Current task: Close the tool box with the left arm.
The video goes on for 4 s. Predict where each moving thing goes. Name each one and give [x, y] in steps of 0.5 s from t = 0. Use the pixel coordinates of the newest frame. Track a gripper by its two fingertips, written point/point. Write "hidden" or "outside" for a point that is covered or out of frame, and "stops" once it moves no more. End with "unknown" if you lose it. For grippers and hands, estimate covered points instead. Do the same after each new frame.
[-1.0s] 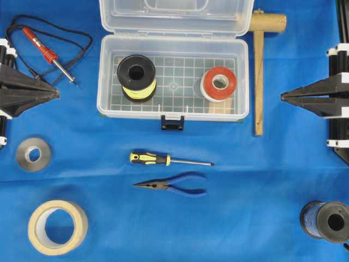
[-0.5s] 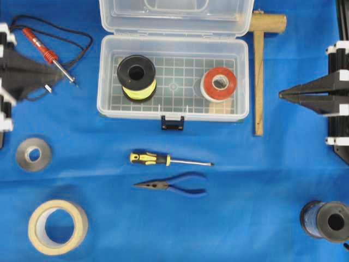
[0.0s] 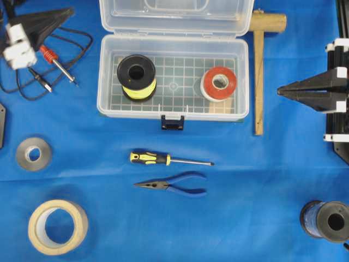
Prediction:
clear plastic toolbox lid: [176, 16] [176, 16] [176, 16] [176, 16] [178, 16] [179, 20] [177, 36] [175, 53] [174, 67]
robot's left gripper: outside/[70, 13] outside outside outside outside outside/[153, 25] [124, 73]/[129, 112] [101, 87]/[98, 132] [46, 78]/[38, 125]
robot's right gripper: [306, 81]/[305, 73] [302, 84]/[301, 76] [295, 86]/[295, 79] [295, 85]/[295, 78] [293, 84]/[292, 77] [292, 83]/[292, 76] stops

